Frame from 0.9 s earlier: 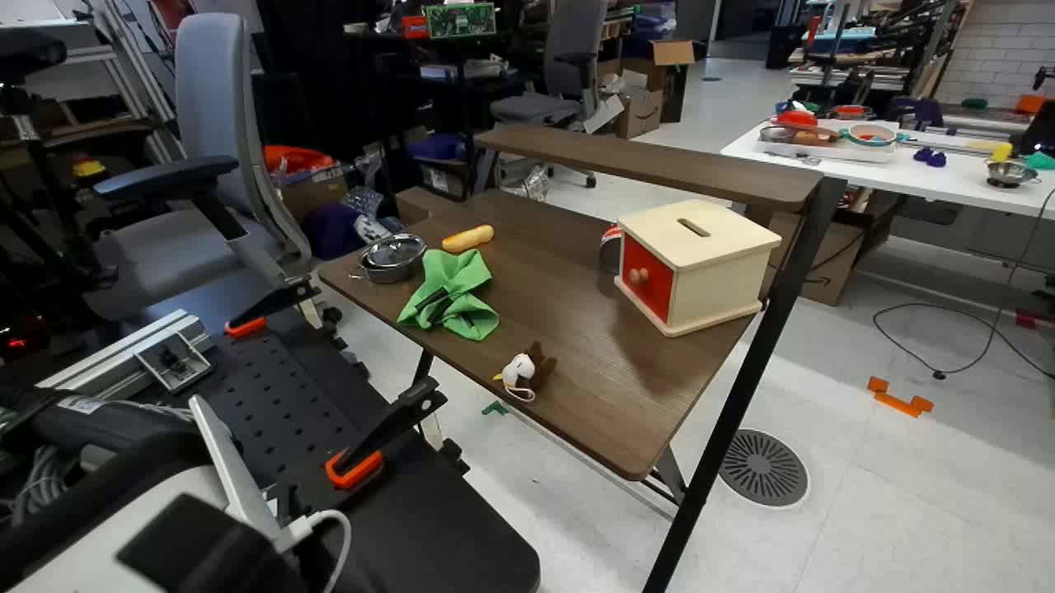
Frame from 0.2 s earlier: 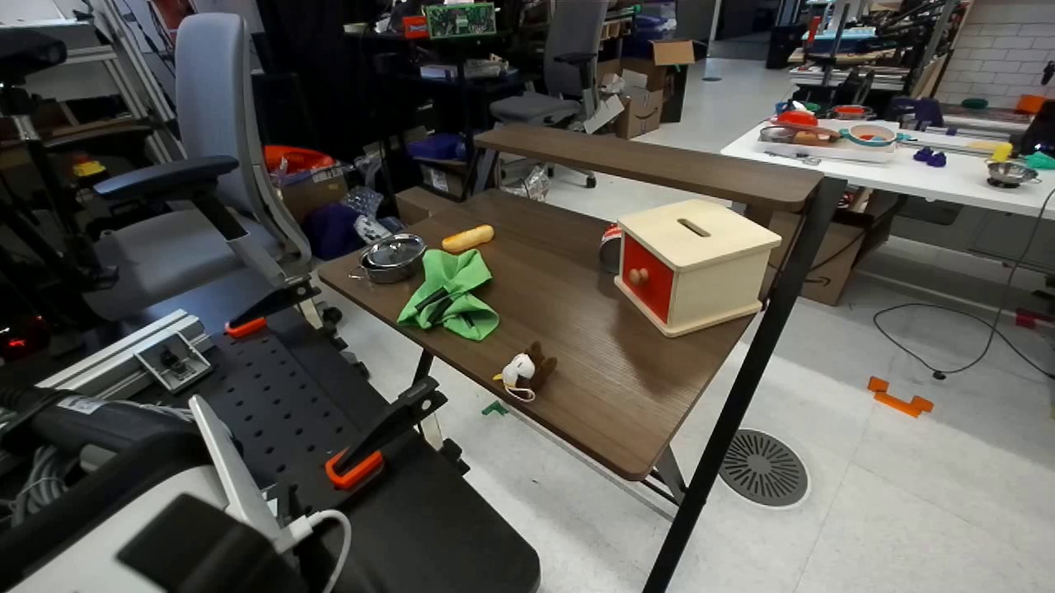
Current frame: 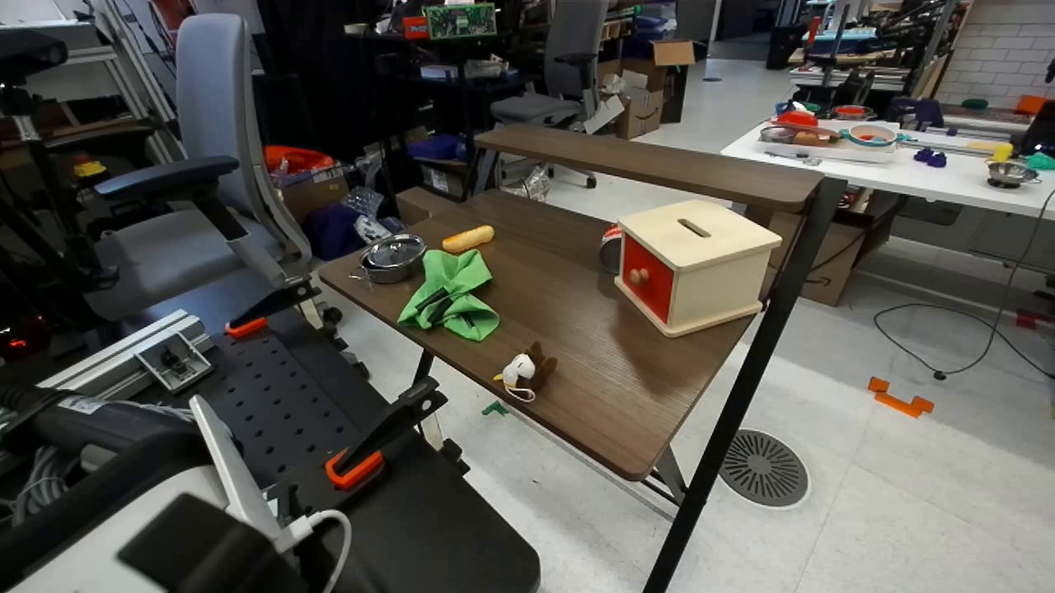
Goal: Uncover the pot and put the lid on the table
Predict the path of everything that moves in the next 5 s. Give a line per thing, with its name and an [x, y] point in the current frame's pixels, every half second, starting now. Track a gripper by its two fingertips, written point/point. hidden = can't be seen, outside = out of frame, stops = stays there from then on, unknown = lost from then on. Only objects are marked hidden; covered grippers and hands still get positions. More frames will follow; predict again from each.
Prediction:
gripper: outside [386, 16]/[326, 29] [386, 102]/[334, 102] [385, 151]/[336, 146] [392, 198]/[345, 192] [409, 216]/[365, 212] [412, 228]/[369, 225] [413, 235]/[372, 232] [409, 243]/[385, 241] [402, 247]/[393, 246] [411, 238]/[402, 237]

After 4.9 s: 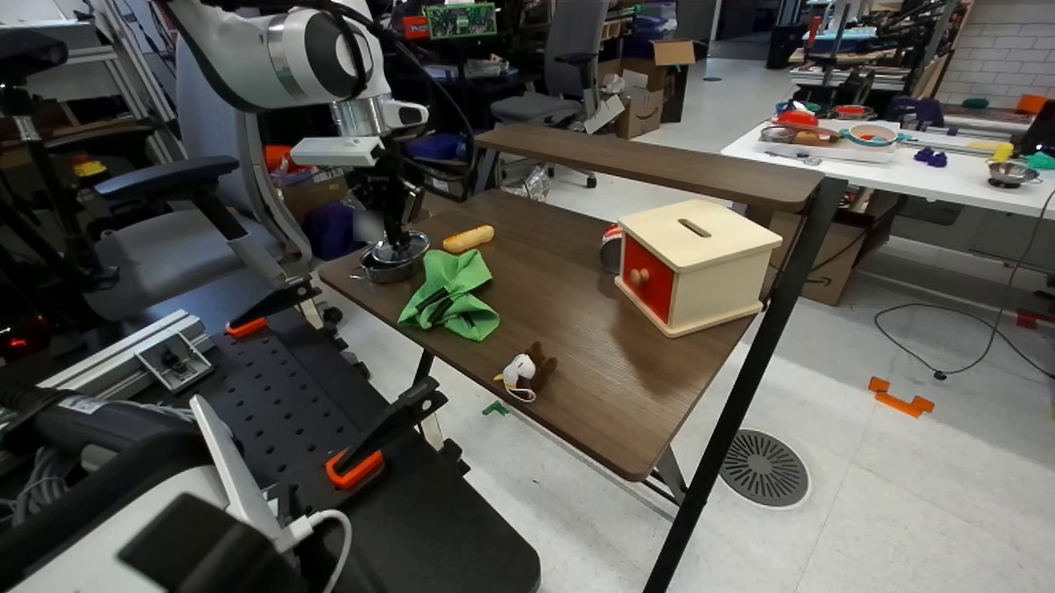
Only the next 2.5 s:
round metal pot lid: [401, 247] [469, 204] [503, 222] [534, 244] [529, 254] [523, 258]
gripper: [407, 242]/[398, 242] [472, 198]/[463, 198] [538, 198]/[528, 198] [549, 239]/[539, 237] [536, 252]/[527, 250] [529, 258]/[520, 256]

